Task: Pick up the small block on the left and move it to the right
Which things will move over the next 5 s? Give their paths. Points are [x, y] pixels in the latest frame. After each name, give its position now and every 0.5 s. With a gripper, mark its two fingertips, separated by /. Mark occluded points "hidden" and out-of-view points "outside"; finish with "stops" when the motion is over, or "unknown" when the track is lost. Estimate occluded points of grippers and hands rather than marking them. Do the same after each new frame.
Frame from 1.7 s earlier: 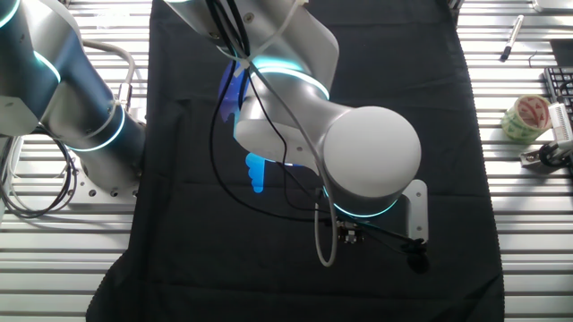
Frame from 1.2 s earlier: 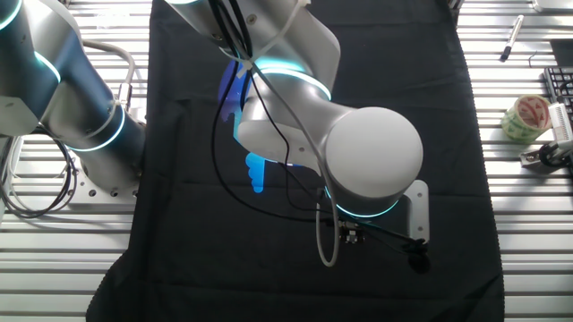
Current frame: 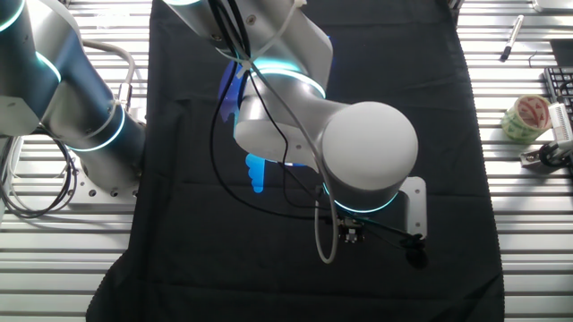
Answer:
black robot gripper: [346, 240]/[355, 240] [346, 239]/[355, 239] [346, 239]/[355, 239] [346, 239]/[356, 239] [347, 238]/[357, 238] [349, 236]/[359, 236] [350, 234]/[360, 234] [350, 228]/[360, 228] [351, 219]/[360, 219] [349, 207]/[359, 208] [349, 203]/[359, 204]

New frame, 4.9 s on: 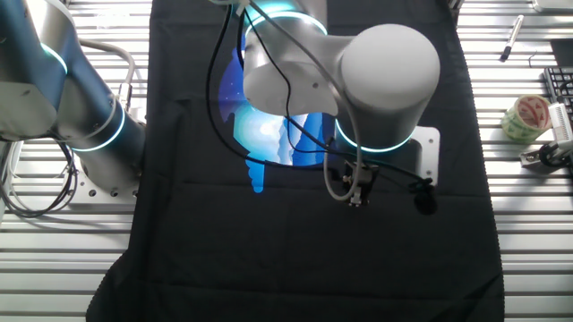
black robot gripper: [349, 203]/[359, 204] [351, 200]/[361, 201] [354, 196]/[363, 197] [355, 195]/[365, 196] [356, 196]/[366, 197] [357, 195]/[367, 196] [357, 194]/[367, 196] stops

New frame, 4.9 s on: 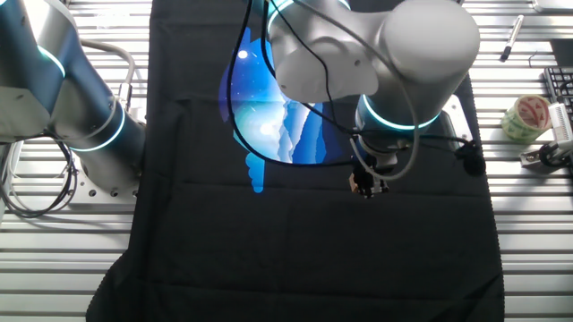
black robot gripper: [360, 191]/[370, 195] [360, 191]/[370, 195] [355, 188]/[365, 190] [351, 184]/[361, 185] [348, 171]/[358, 172] [344, 161]/[354, 162] [339, 151]/[349, 151] [335, 143]/[345, 144] [336, 134]/[346, 135] [335, 125]/[345, 126] [338, 120]/[347, 121]

